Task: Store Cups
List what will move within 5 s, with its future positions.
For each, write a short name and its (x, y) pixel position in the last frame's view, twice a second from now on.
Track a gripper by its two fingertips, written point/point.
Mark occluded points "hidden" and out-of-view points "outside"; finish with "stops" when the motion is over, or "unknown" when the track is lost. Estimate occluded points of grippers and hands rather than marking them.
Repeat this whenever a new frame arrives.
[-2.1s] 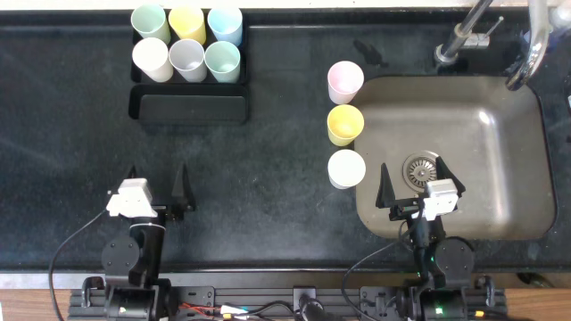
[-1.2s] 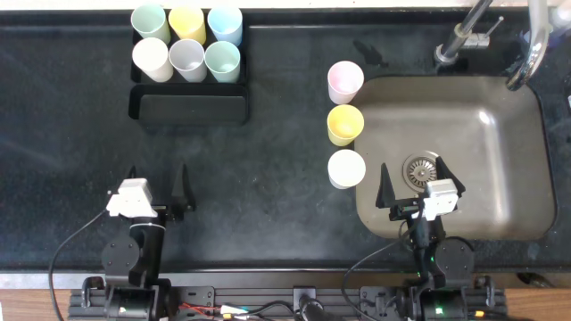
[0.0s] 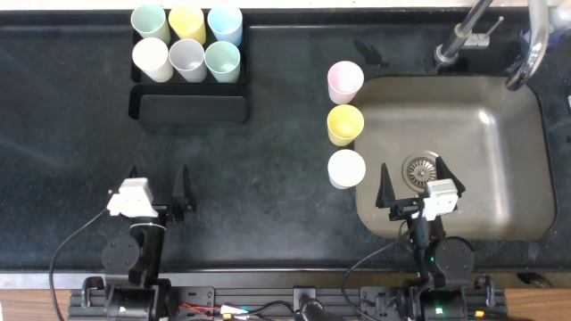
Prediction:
pink cup: (345, 82) (345, 82) (345, 82) (345, 82) (345, 82) (345, 82) (345, 82) (345, 82) (345, 82) (344, 85) (327, 76)
robot's left gripper: (136, 167)/(182, 165) (139, 115)/(187, 117) (211, 62)/(258, 61) (280, 75)/(328, 71) (294, 77)/(340, 72) (300, 82)/(343, 78) (303, 85)/(343, 82) (309, 83)/(338, 81) (314, 84)/(336, 82) (327, 84)/(328, 84) (320, 79)/(321, 78)

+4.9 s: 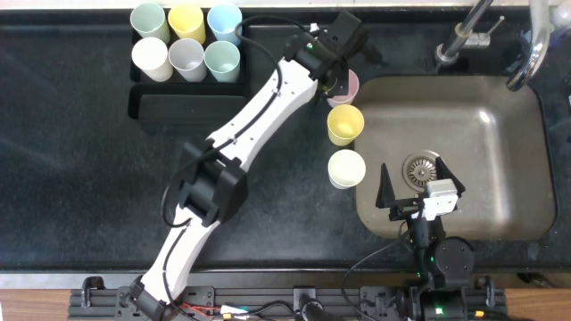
pink cup: (341, 87) (270, 32) (153, 78) (138, 90) (148, 92) (148, 90) (145, 91) stops
robot's left gripper: (324, 86)/(324, 86) (234, 37)/(234, 37) (128, 82)/(129, 82) (116, 93)/(117, 92) (129, 91)/(129, 91) (130, 90)/(130, 90) (128, 95)/(128, 95) (129, 94)/(130, 94) (126, 94)/(137, 91) (112, 87)/(131, 81) (176, 69)/(209, 59)

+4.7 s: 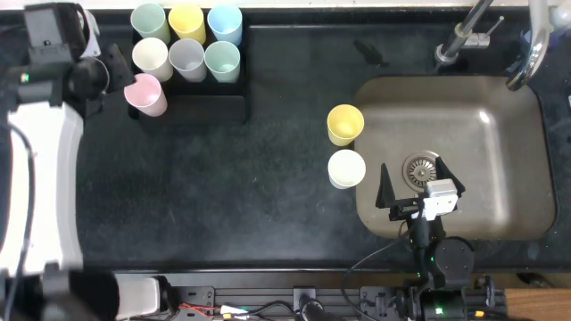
yellow cup: (345, 125) (345, 125) (345, 125) (345, 125) (347, 124) (349, 123) (321, 110) (272, 91) (214, 85) (184, 95) (182, 99)
robot's left gripper: (100, 73)/(127, 63) (228, 79)/(262, 72) (296, 122)/(330, 120) (310, 119)/(343, 117) (314, 128)/(340, 126) (328, 122)/(340, 121) (331, 118)/(332, 118) (276, 95)/(277, 94) (204, 104)/(204, 103) (186, 114)/(186, 113) (176, 118)/(175, 117)

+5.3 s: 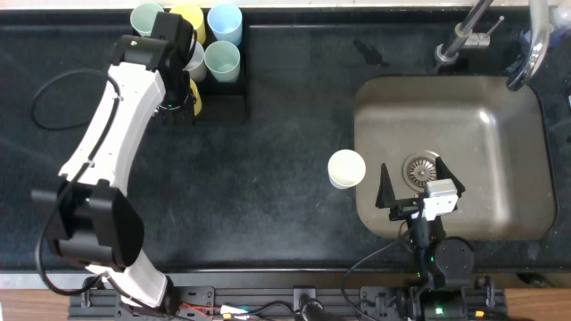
robot's left gripper: (180, 115)/(180, 114) (181, 115)/(181, 115) (183, 114)/(183, 113) (185, 116)/(185, 115) (186, 124)/(185, 103) (169, 114)/(165, 83) (80, 15)/outside (101, 99)/(153, 96) (114, 149)/(163, 148) (142, 165)/(186, 164) (137, 163)/(181, 162)

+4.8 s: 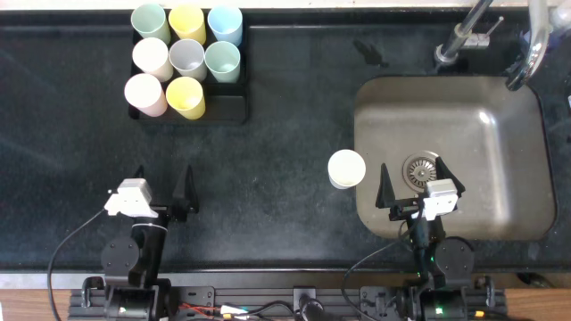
robot's right gripper: (385, 164)/(435, 157) (385, 164)/(435, 157) (385, 164)/(435, 157) (385, 164)/(435, 157) (385, 164)/(435, 157) (384, 164)/(435, 157) (385, 164)/(435, 157) (384, 164)/(433, 158) (389, 146)/(441, 141) (374, 151)/(424, 141) (355, 162)/(400, 154)

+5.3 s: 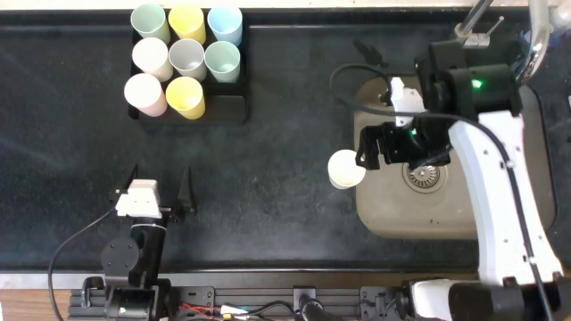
white cup: (346, 169) (346, 169) (346, 169) (347, 168) (351, 165) (349, 163) (330, 98) (281, 79) (235, 79) (229, 91) (226, 88)
robot's right gripper: (359, 163)/(405, 159) (361, 164)/(408, 160) (356, 172)/(400, 166) (357, 168)/(395, 164) (368, 166)/(370, 166) (363, 164)/(363, 164) (347, 96)/(347, 96) (296, 79)/(296, 79) (254, 81)/(254, 80) (245, 93)/(245, 93) (246, 98)/(246, 98)

